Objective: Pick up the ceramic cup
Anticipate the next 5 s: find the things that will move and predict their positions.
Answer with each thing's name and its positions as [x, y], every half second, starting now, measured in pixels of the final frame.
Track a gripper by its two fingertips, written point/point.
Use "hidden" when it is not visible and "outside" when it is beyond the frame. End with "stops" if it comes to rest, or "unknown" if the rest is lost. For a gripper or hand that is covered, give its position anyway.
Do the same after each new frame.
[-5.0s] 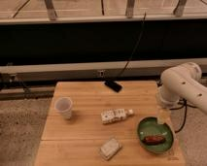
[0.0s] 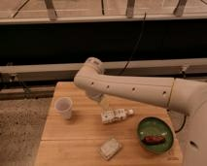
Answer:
translucent white cup: [64, 108] [63, 107] [62, 107] [61, 107] [60, 106] [59, 106] [58, 106] [57, 106] [56, 105] stops
robot's right gripper: [105, 107]/[86, 94] [99, 108]/[79, 97] [96, 109]/[75, 101] [93, 111]/[72, 104] [90, 111]/[69, 105] [87, 112]/[66, 107] [85, 112]/[64, 107] [83, 112]/[62, 108] [82, 112]/[61, 108] [81, 112]/[61, 109] [79, 112]/[62, 110]

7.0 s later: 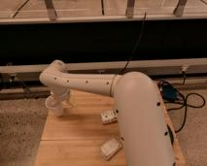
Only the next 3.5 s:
translucent white cup: [55, 105] [55, 105] [56, 106] [60, 105] [60, 103] [60, 99] [60, 96] [60, 94]
robot's right gripper: [74, 107]/[52, 104] [75, 109]/[55, 106] [70, 109]/[60, 108] [67, 107]/[66, 107] [67, 105]/[65, 104] [68, 101]/[67, 101] [68, 98]/[67, 98] [68, 96]/[67, 96]

